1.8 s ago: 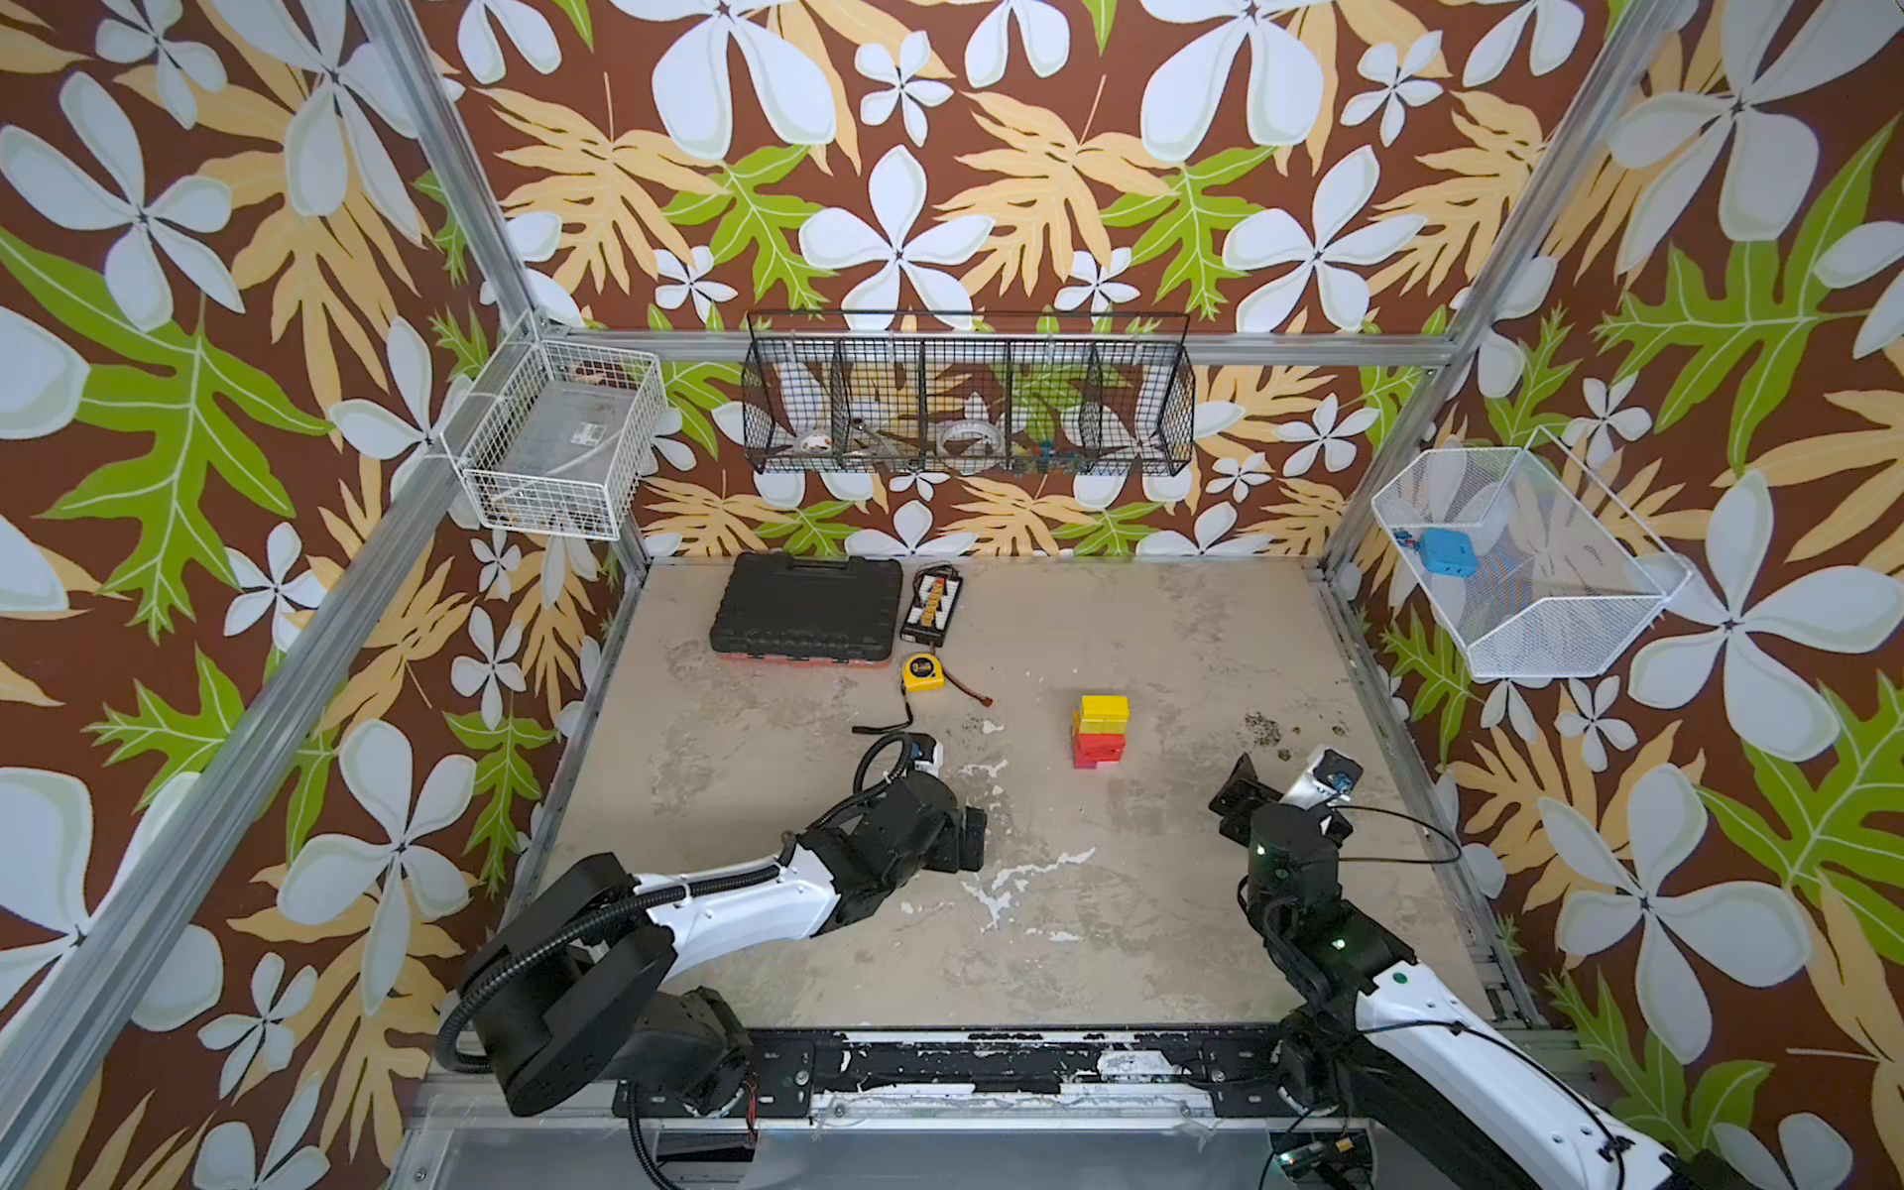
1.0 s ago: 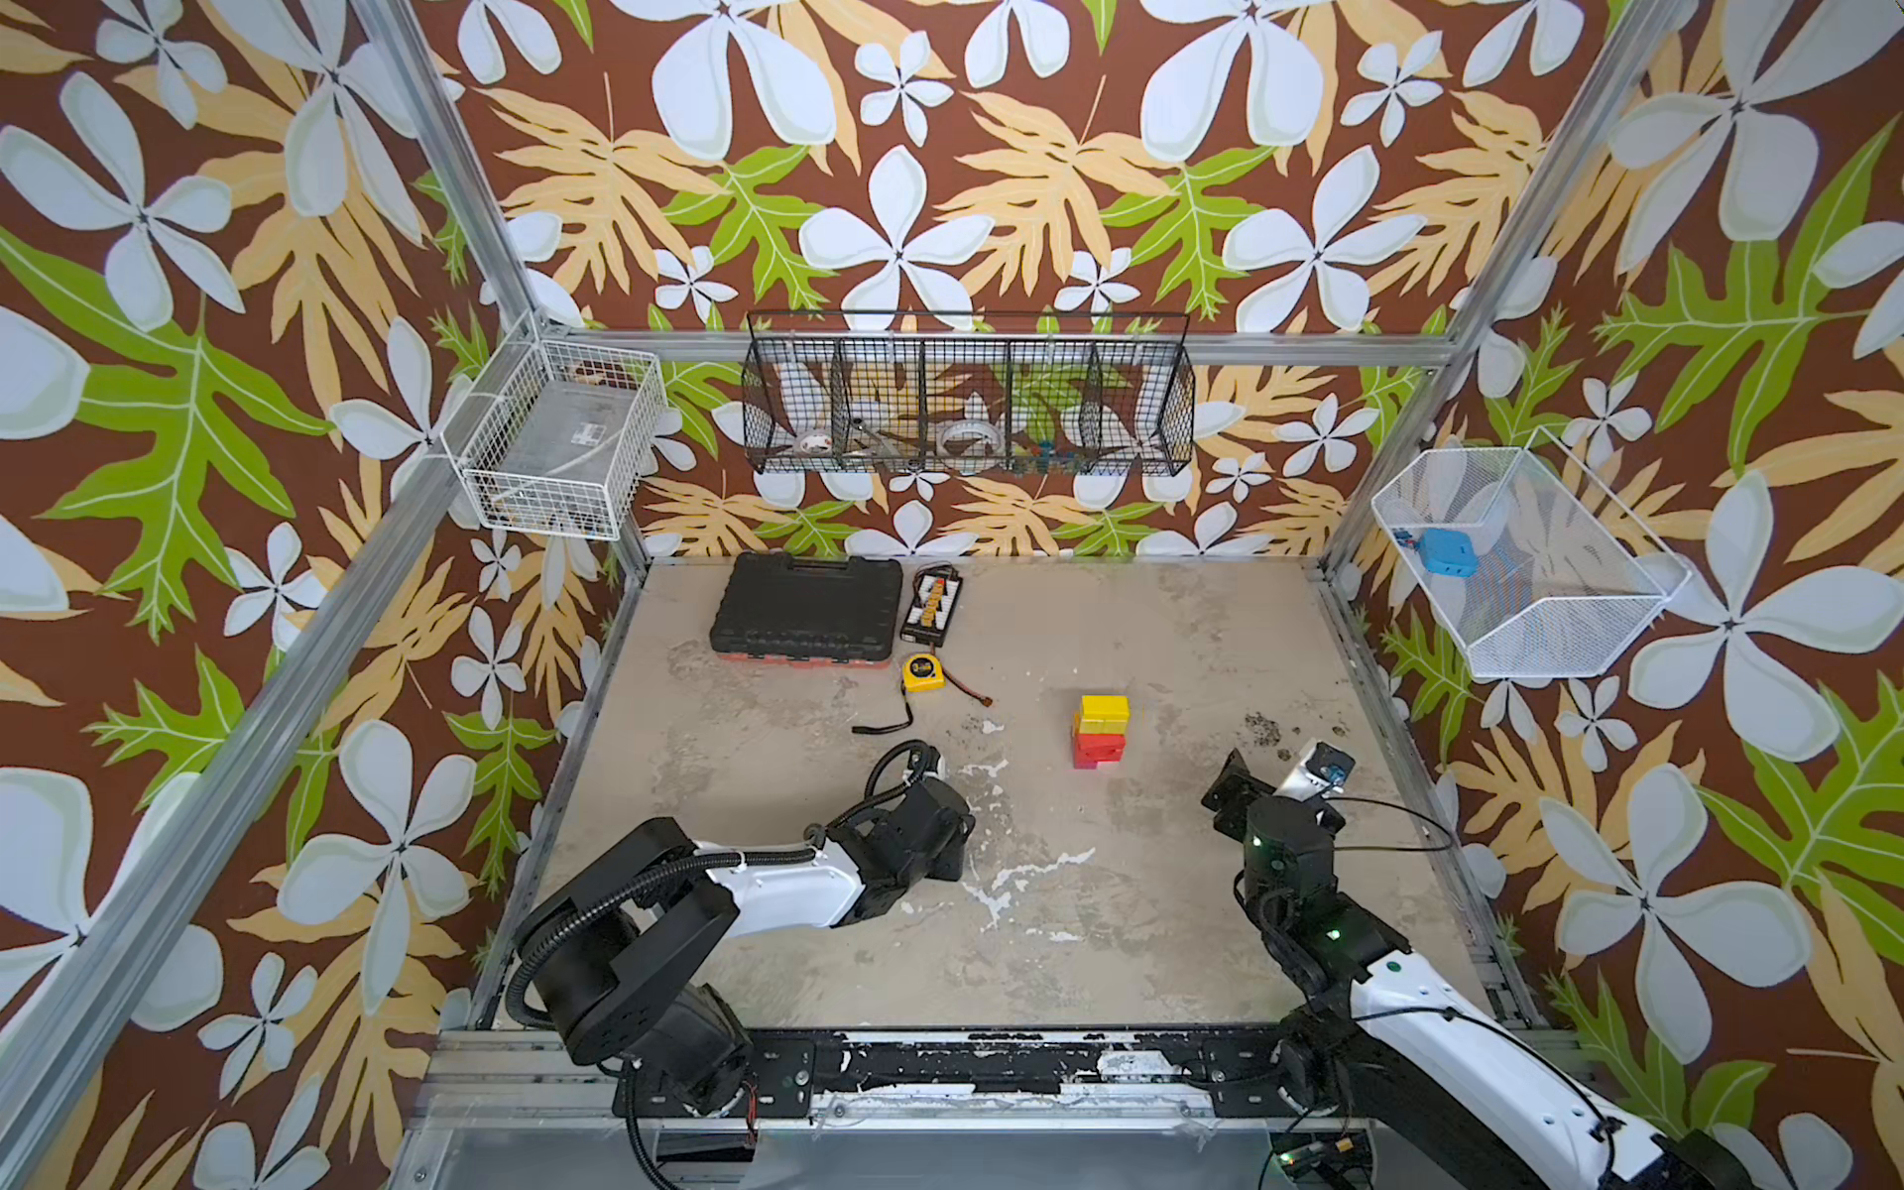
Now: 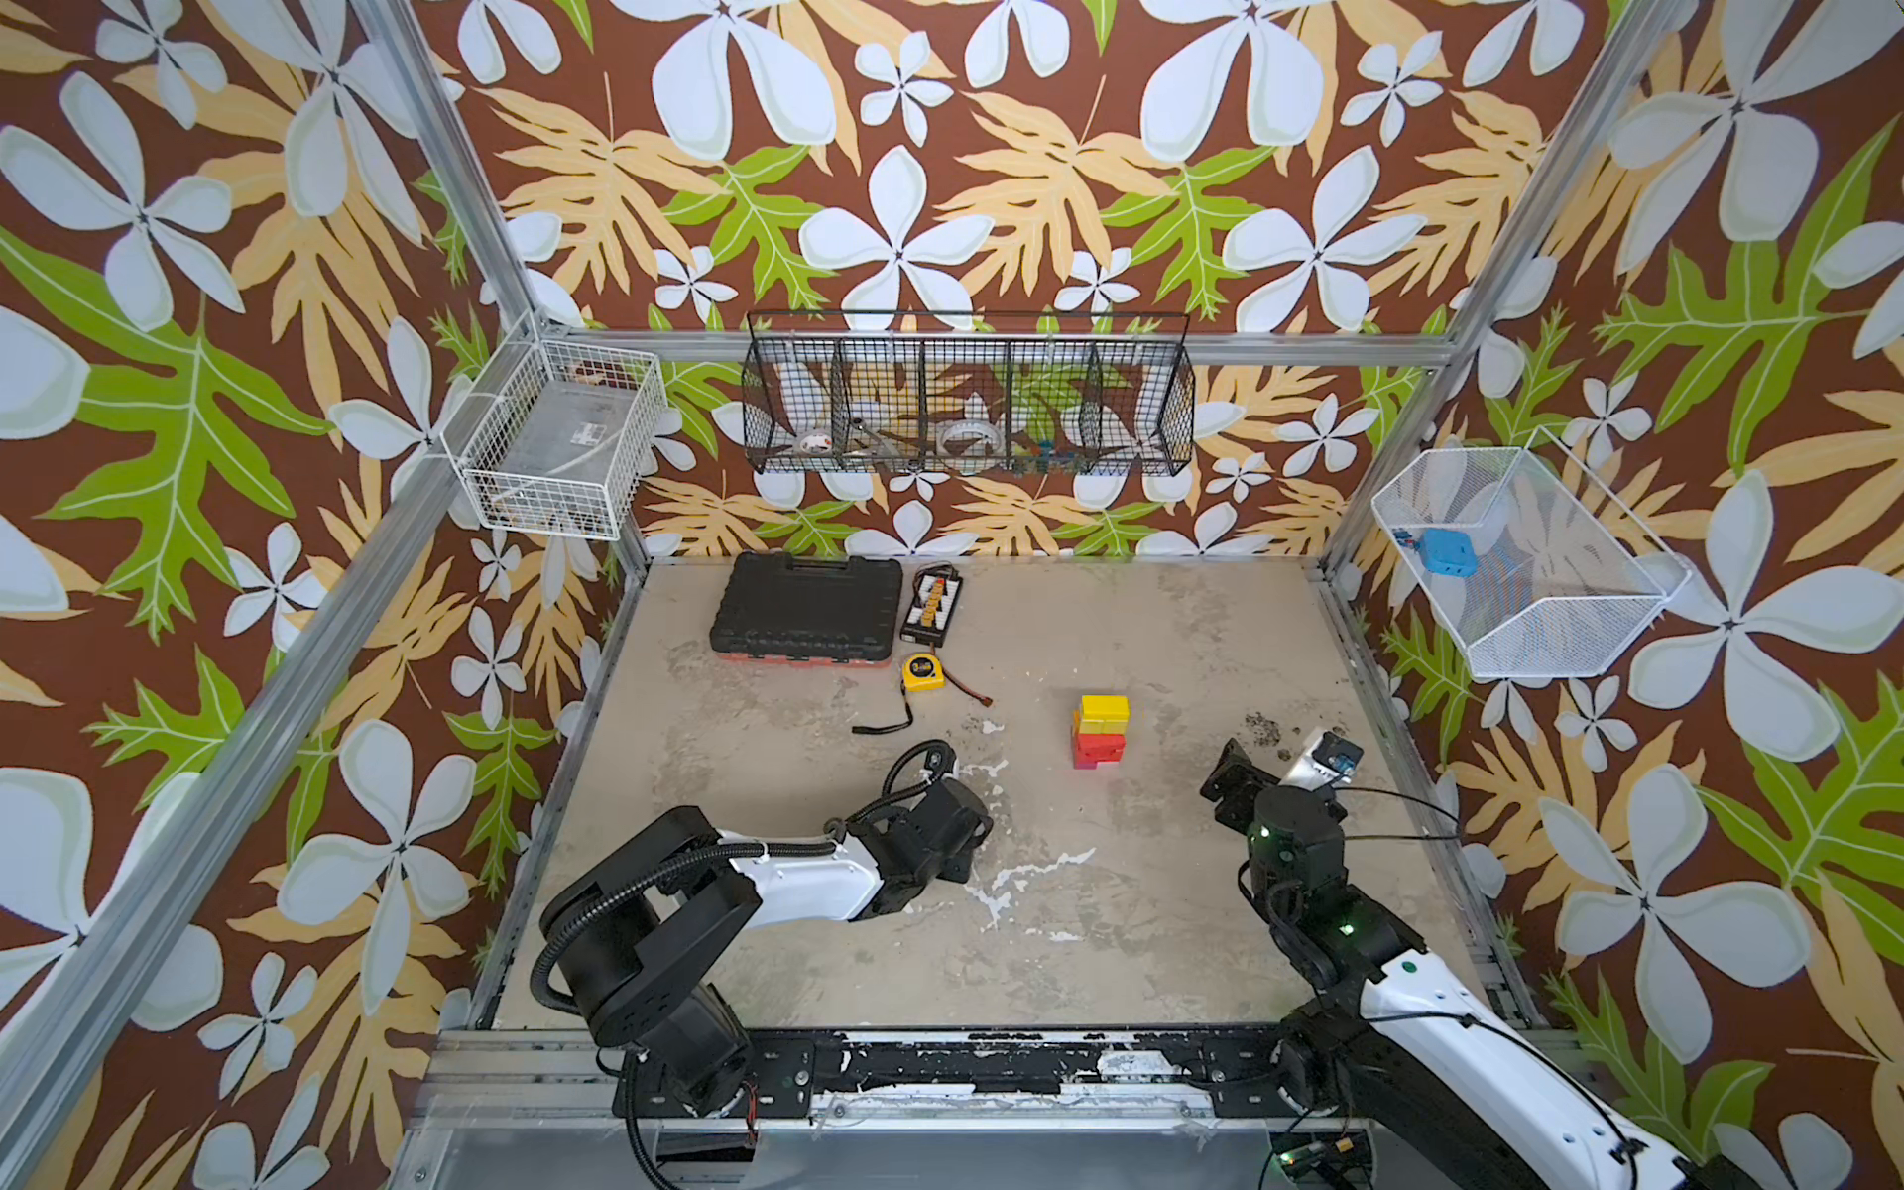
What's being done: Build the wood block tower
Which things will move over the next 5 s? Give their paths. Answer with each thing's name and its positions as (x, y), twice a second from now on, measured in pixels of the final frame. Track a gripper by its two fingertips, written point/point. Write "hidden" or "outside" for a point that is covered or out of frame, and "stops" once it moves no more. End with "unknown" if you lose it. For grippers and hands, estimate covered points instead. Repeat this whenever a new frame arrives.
teal roof block: hidden (970, 756) (991, 727) (1018, 711) (1026, 708) (1053, 702) (1092, 660) (1116, 654) (1111, 676) (1107, 698) (1107, 700)
robot's left gripper: (934, 826)/(958, 831) (954, 772)/(979, 776) (979, 719)/(1005, 726) (1003, 704)/(1027, 715) (1017, 700)/(1040, 712) (1042, 691)/(1064, 704) (1082, 652)/(1100, 671) (1118, 641)/(1129, 663) (1116, 690)/(1120, 712) stops
robot's right gripper: (1229, 743)/(1296, 776) (1203, 742)/(1246, 777) (1202, 752)/(1240, 786) (1272, 768)/(1295, 805) (1263, 763)/(1286, 802) (1248, 760)/(1270, 793) (1215, 756)/(1263, 779) (1180, 741)/(1239, 754) stops

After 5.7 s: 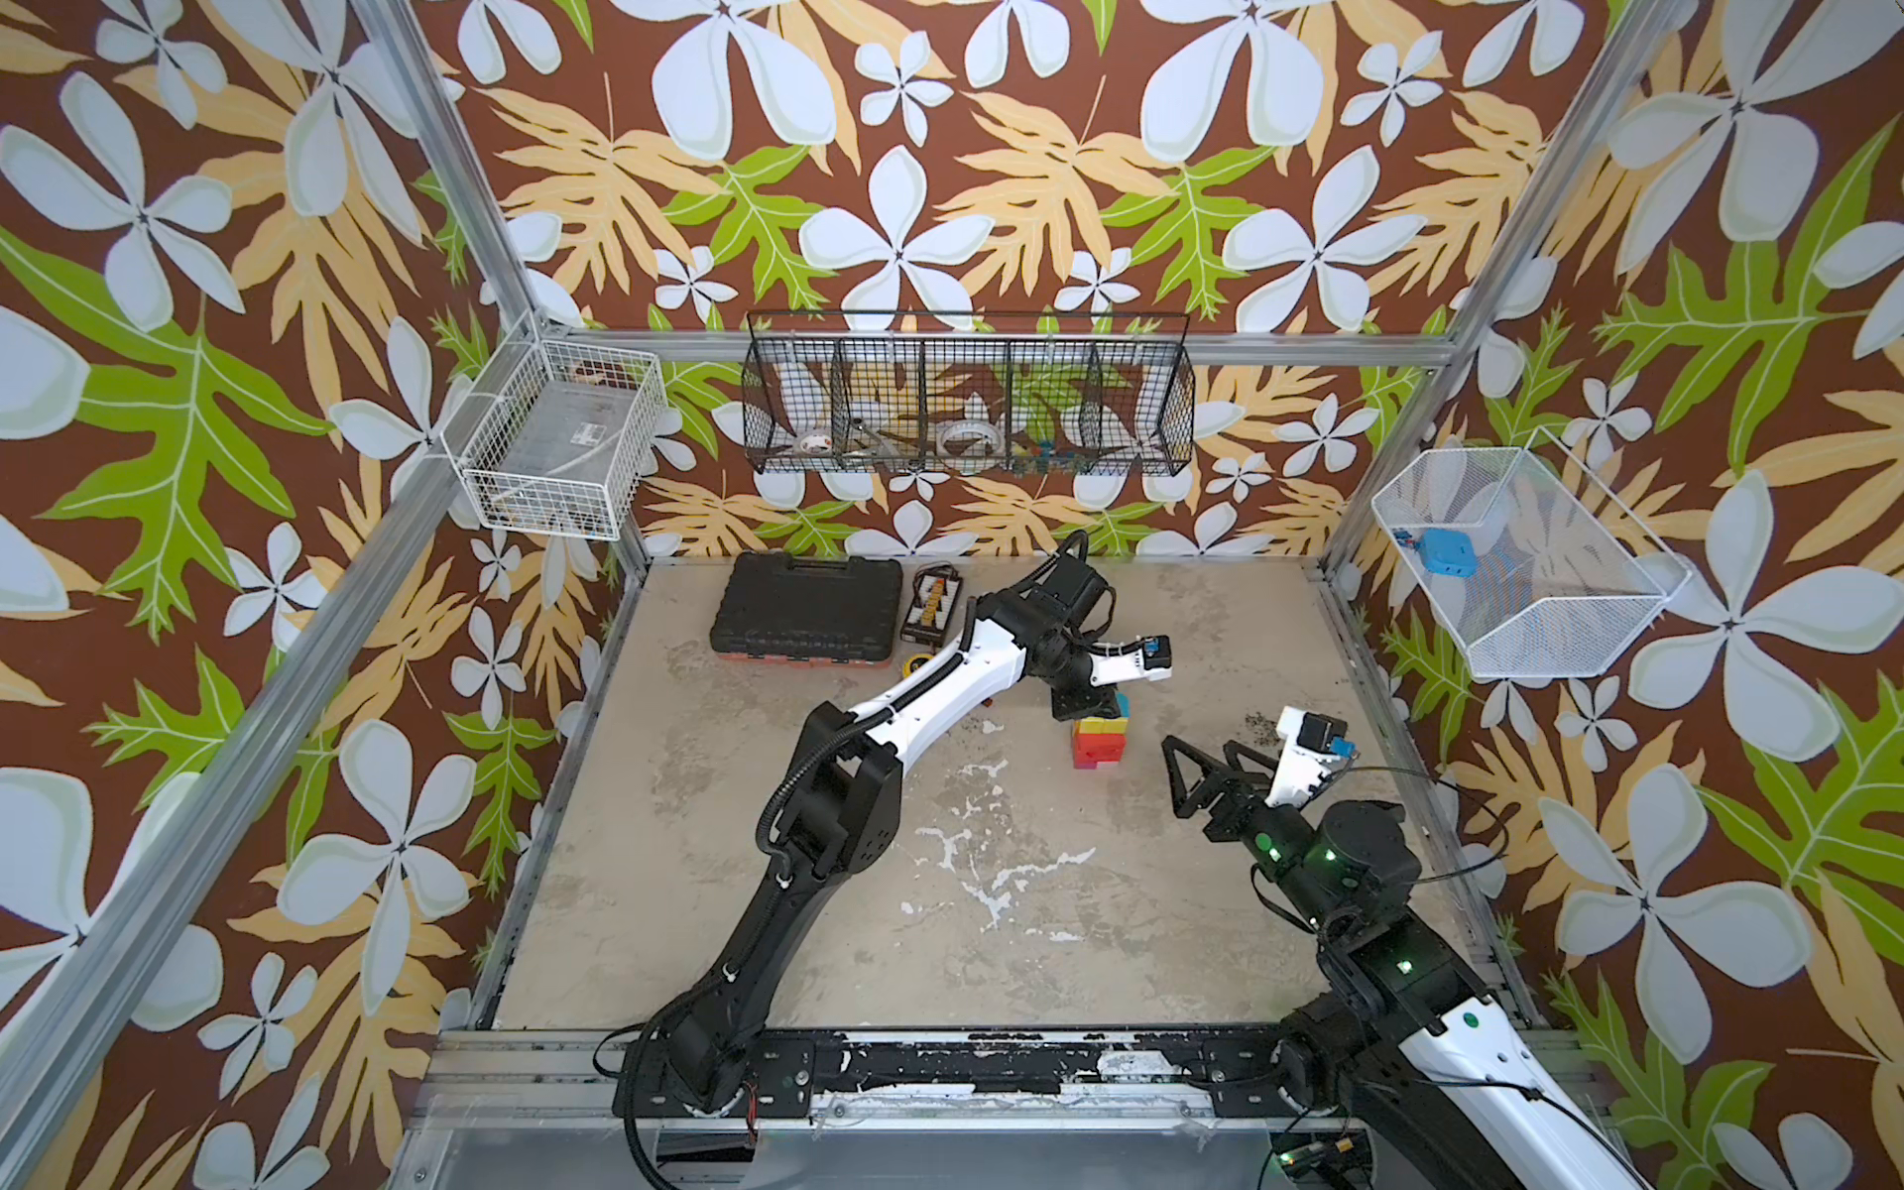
robot's left gripper: (1117, 692)/(1119, 715) (1118, 691)/(1119, 713) (1117, 669)/(1123, 735) (1117, 668)/(1123, 733) (1114, 683)/(1119, 731) (1115, 694)/(1117, 720) (1114, 685)/(1118, 729) (1112, 664)/(1122, 733) (1034, 683)/(1067, 764) (710, 709)/(793, 694) (698, 731)/(775, 715)
robot's right gripper: (1165, 740)/(1222, 745) (1164, 740)/(1220, 744) (1163, 741)/(1219, 744) (1162, 741)/(1218, 744) (1163, 741)/(1219, 744) (1163, 741)/(1219, 744) (1163, 741)/(1219, 744) (1164, 741)/(1220, 744) (1198, 747)/(1252, 767) (1248, 714)/(1326, 745) (1253, 737)/(1331, 760)

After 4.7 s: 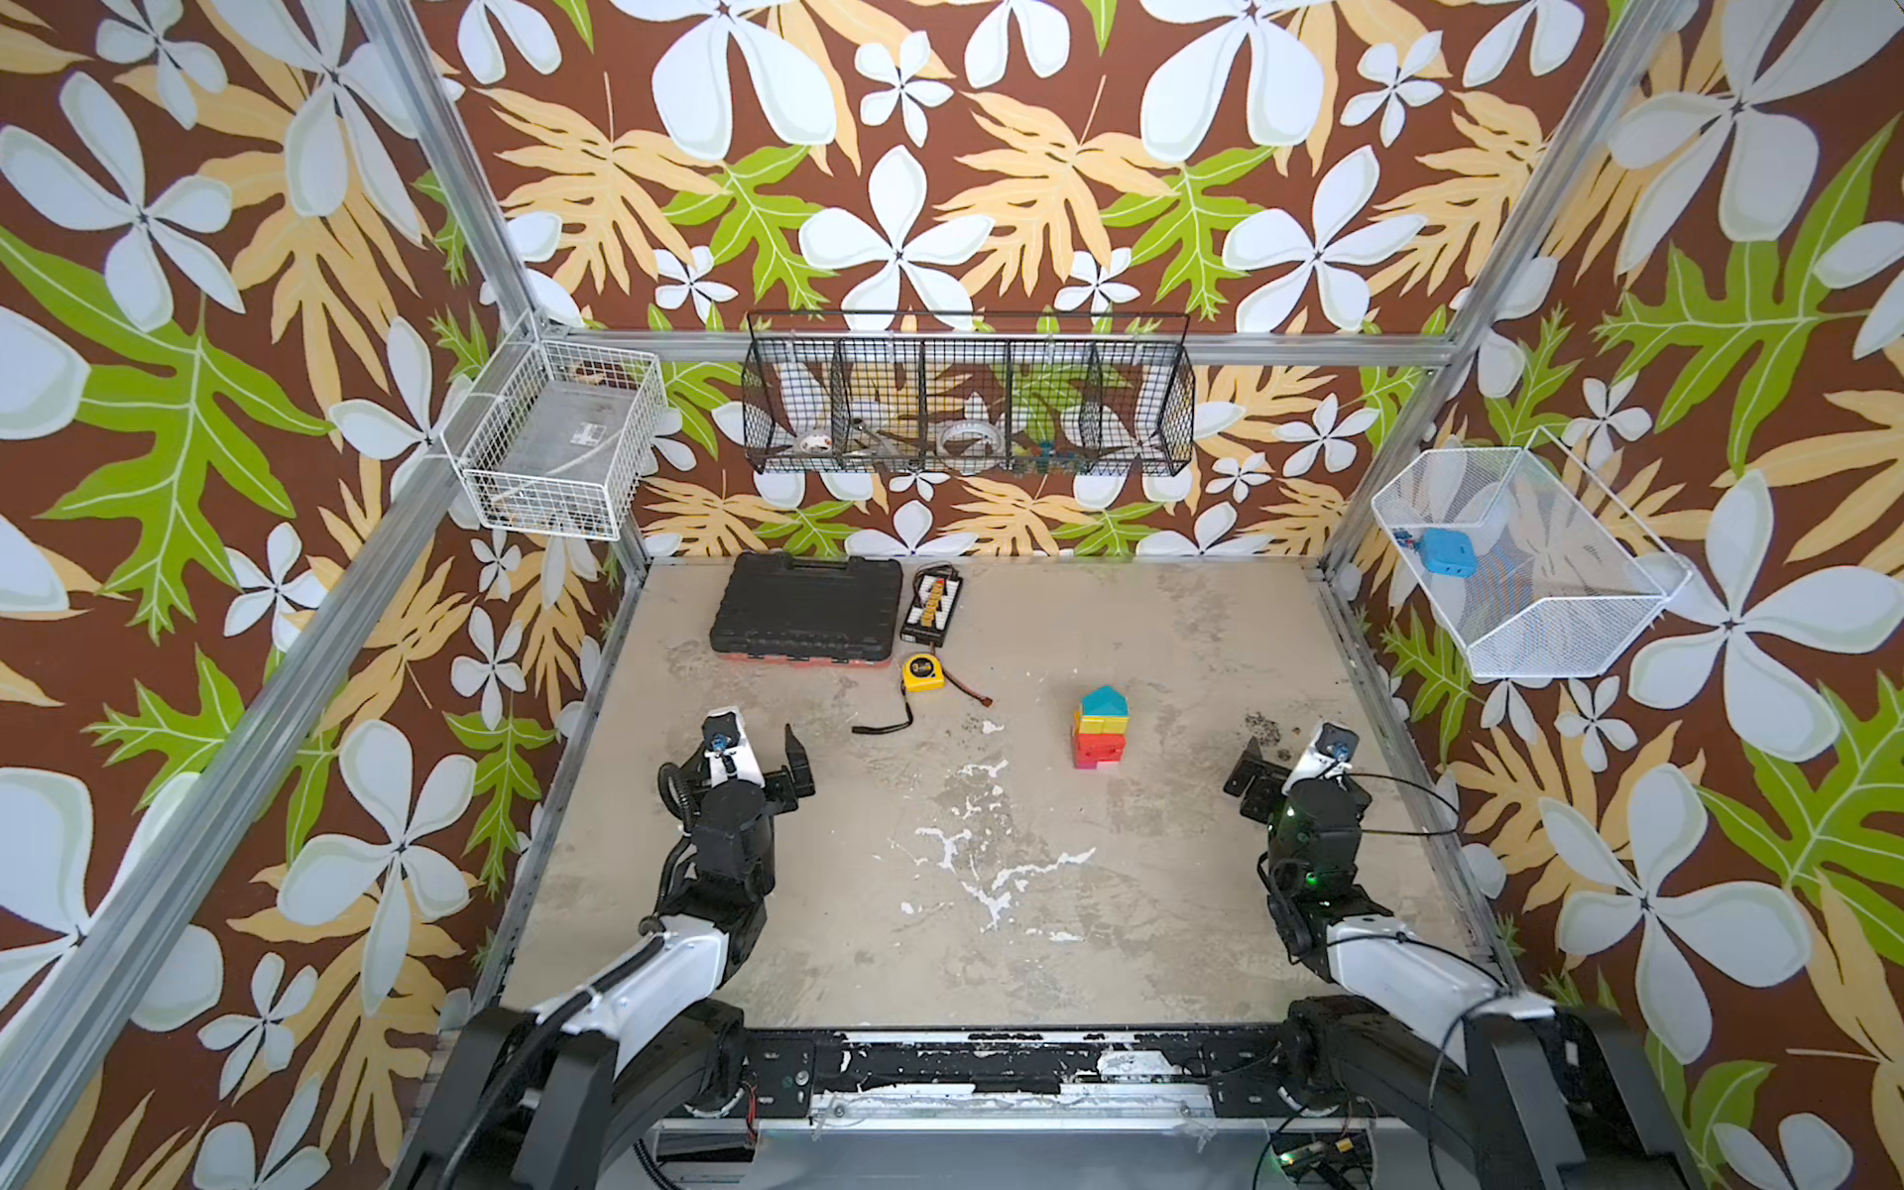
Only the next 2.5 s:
robot's right gripper: (1253, 740)/(1332, 767) (1232, 709)/(1308, 724) (1205, 730)/(1282, 731) stops

